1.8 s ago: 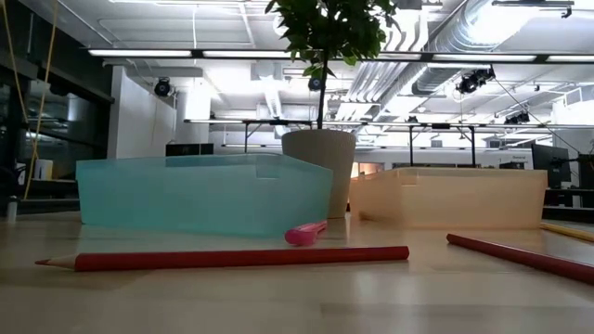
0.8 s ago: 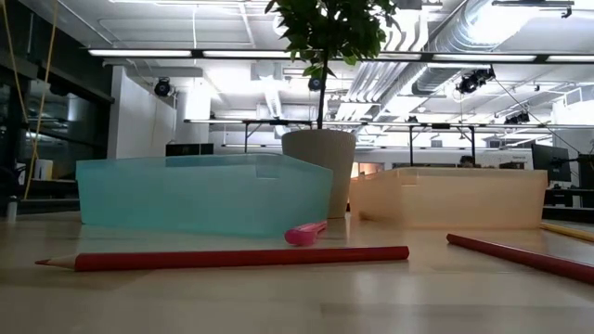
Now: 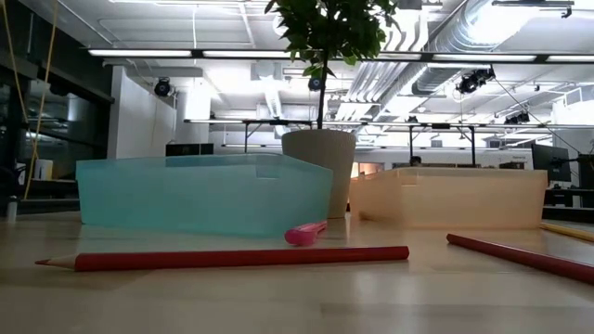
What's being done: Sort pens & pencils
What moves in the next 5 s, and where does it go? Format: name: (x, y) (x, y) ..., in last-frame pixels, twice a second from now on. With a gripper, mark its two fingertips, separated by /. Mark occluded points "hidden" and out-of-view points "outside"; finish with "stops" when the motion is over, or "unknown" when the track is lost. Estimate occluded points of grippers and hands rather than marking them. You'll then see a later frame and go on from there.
pink pen: hidden hidden hidden hidden hidden hidden (245, 126) (198, 223) stops

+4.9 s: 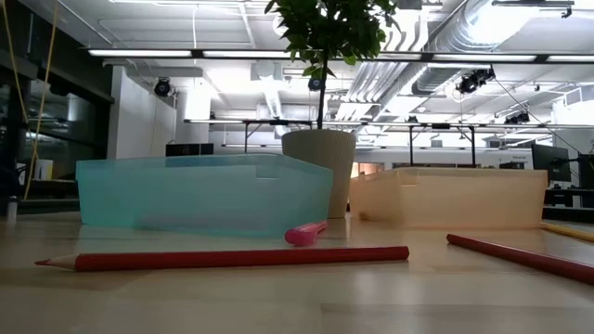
robot's left gripper: outside outside outside (218, 12)/(217, 11) (213, 92)/(212, 91) (227, 140)/(226, 139) (241, 163)/(239, 162) (242, 187)/(235, 185) (245, 201)/(240, 201) (241, 218)/(237, 219) (240, 218)/(239, 219)

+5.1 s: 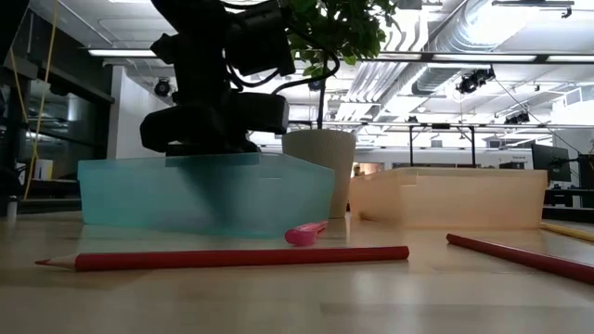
pink pen: (202, 224) (242, 173) (282, 123) (319, 91) (350, 90) (374, 93) (398, 95) (417, 97) (415, 103) (415, 103) hidden
robot's left gripper: (240, 218)/(240, 218) (264, 166)/(263, 166) (313, 92)/(313, 92) (343, 75)/(343, 75) (363, 75)/(363, 74) (385, 80)/(386, 79) (406, 81)/(407, 80) (423, 72)/(424, 72) (418, 83)/(419, 82) (419, 82)/(420, 81) (422, 77)/(426, 73)

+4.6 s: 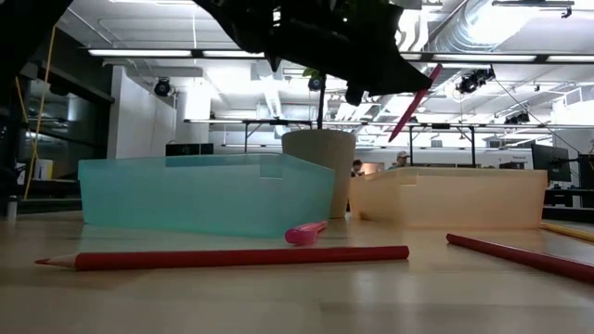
robot's left gripper: (419, 81)/(420, 81) (422, 76)/(427, 71) (411, 75)/(412, 69) (331, 13)/(330, 6) (244, 20)/(239, 13) (159, 30)/(152, 22) (125, 83)/(117, 77) (131, 101)/(124, 98) (155, 115)/(152, 115) (173, 122)/(172, 122) (166, 156)/(162, 156)
robot's right gripper: outside outside outside outside outside outside (335, 6)/(338, 24) (325, 4)/(329, 24) outside/(325, 17) outside/(324, 9) outside/(325, 14)

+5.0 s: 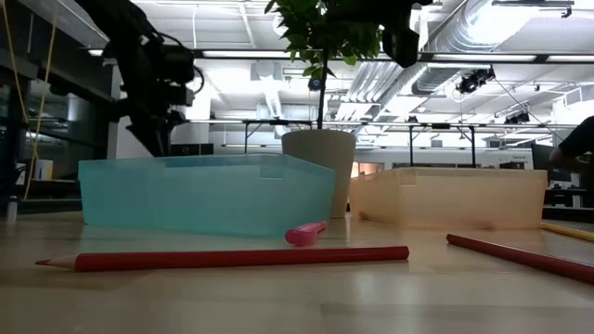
robot's left gripper: (166, 156)/(162, 156) (177, 171)/(171, 172) (182, 182)/(176, 183) (181, 195)/(174, 195) (186, 195)/(179, 196) (186, 195)/(178, 196) (185, 195)/(177, 196) (184, 201)/(182, 201) (193, 200)/(186, 200) (189, 200)/(179, 200) (184, 206)/(178, 206)
robot's right gripper: outside/(325, 14) (319, 4)/(322, 23) (319, 4)/(322, 23) (319, 5)/(322, 24) (319, 6)/(323, 24) stops

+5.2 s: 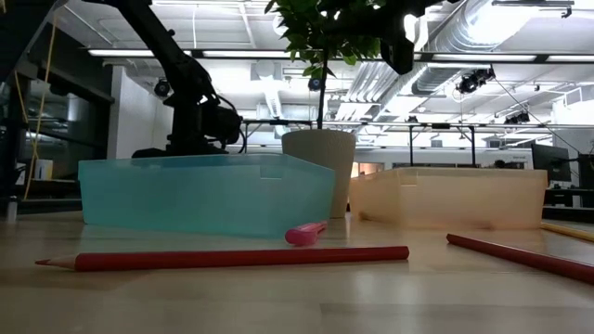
black pen: hidden hidden hidden (178, 149) (194, 91) (209, 33) hidden hidden hidden hidden hidden
robot's left gripper: (184, 206)/(179, 206) (186, 204)/(184, 204) (190, 188)/(188, 188) (190, 145)/(188, 145) (193, 89)/(191, 88) (222, 12)/(220, 10) outside outside outside outside outside
robot's right gripper: (319, 10)/(323, 28) (319, 10)/(322, 28) outside/(325, 15) outside/(326, 15) outside outside outside outside outside outside outside

